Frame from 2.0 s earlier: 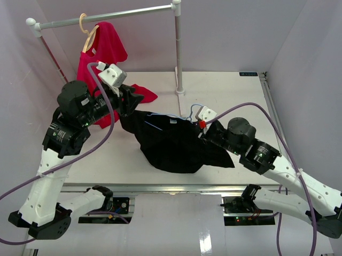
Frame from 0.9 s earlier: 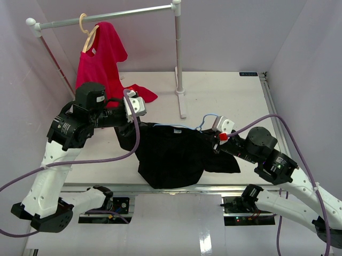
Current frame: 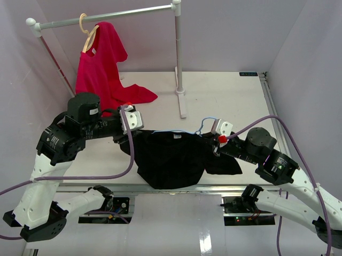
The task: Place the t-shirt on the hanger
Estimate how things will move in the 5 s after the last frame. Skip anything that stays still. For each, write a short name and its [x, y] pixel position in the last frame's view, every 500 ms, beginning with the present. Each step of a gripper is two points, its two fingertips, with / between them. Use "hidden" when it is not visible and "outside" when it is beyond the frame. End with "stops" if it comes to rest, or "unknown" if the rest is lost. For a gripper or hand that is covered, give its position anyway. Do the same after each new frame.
black t-shirt: [176, 157] [177, 157] [177, 158] [175, 158] [171, 158] [169, 157] [167, 153] [168, 151] [169, 152] [170, 153] [171, 154]
blue wire hanger: [194, 139] [195, 139] [195, 139] [192, 139] [184, 138] [183, 135] [181, 128] [180, 123] stops
robot's left gripper: [140, 120]/[142, 131] [141, 125]/[143, 136] [145, 135]/[145, 135] [150, 135]/[150, 138] [158, 133]/[158, 136] [161, 136]/[161, 136] [158, 128]/[158, 128] [154, 125]/[154, 125] [155, 125]/[155, 125] [156, 128]/[156, 128] [149, 117]/[154, 133]
robot's right gripper: [194, 136]/[194, 136] [195, 136]/[195, 136] [195, 136]/[195, 135] [190, 137]/[190, 137] [185, 137]/[185, 136] [183, 133]/[183, 133] [189, 128]/[192, 123] [191, 129]/[198, 118] [187, 129]/[192, 110] [176, 121]/[177, 120] [182, 122]/[183, 121]

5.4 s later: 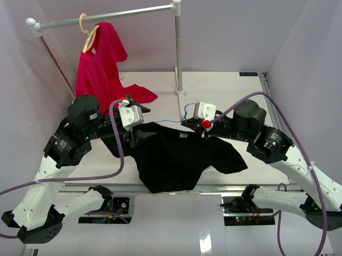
black t-shirt: [172, 155] [171, 158] [170, 159] [169, 159] [170, 159] [171, 160] [172, 161] [173, 161] [167, 153] [158, 137] [150, 117]
blue wire hanger: [181, 126] [177, 130] [174, 132] [172, 131] [176, 131] [179, 134] [182, 135] [184, 132] [175, 117] [151, 92] [131, 66]
robot's left gripper: [151, 111]/[157, 132] [171, 115]/[172, 129] [175, 121]/[175, 127] [175, 125]/[175, 132] [167, 122]/[169, 134] [160, 123]/[163, 138] [161, 130]/[163, 139] [162, 139]/[162, 139] [153, 128]/[153, 128] [132, 114]/[132, 114] [129, 75]/[129, 75]
robot's right gripper: [181, 123]/[181, 122] [177, 129]/[177, 128] [174, 131]/[174, 131] [172, 128]/[172, 128] [175, 128]/[176, 127] [179, 132]/[179, 131] [182, 131]/[182, 131] [182, 136]/[184, 123] [196, 126]/[211, 107] [217, 118]/[237, 104] [214, 125]/[232, 113]

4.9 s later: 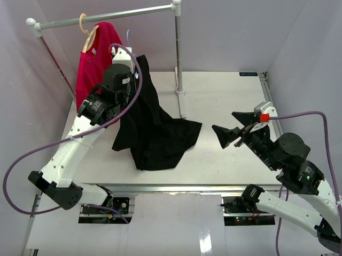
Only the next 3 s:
black t-shirt: [151, 124] [150, 99] [150, 88] stops
blue wire hanger: [133, 72] [136, 48] [140, 38] [143, 41] [146, 43] stops
robot's left gripper: [129, 81]/[129, 81] [132, 57]/[132, 57] [138, 47]/[138, 47] [140, 52]/[140, 52] [127, 51]/[145, 52] [129, 95]/[147, 99] [144, 122]/[157, 129]
robot's right gripper: [212, 124]/[231, 112] [214, 130]/[231, 117] [217, 131]/[234, 118] [216, 132]/[233, 119] [215, 132]/[233, 119] [202, 129]/[219, 119] [203, 130]/[221, 125]

